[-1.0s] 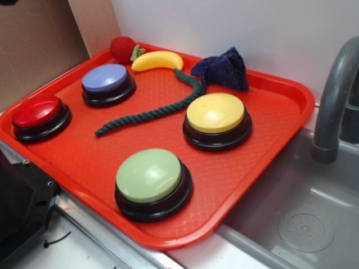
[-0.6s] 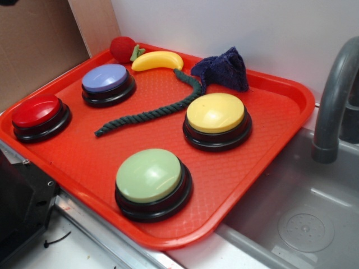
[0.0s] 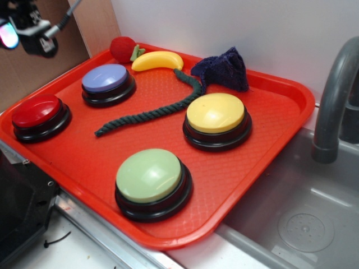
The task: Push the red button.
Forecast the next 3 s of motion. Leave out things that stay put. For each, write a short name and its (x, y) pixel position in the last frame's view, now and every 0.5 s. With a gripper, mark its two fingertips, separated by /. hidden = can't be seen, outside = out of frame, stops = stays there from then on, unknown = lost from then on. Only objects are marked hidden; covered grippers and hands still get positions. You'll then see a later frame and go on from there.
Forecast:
robot's right gripper: (22, 64)/(54, 70) (30, 98)/(58, 109) (23, 107)/(48, 121) (34, 108)/(58, 123) (33, 106)/(58, 120) (37, 88)/(63, 100) (39, 77)/(66, 89)

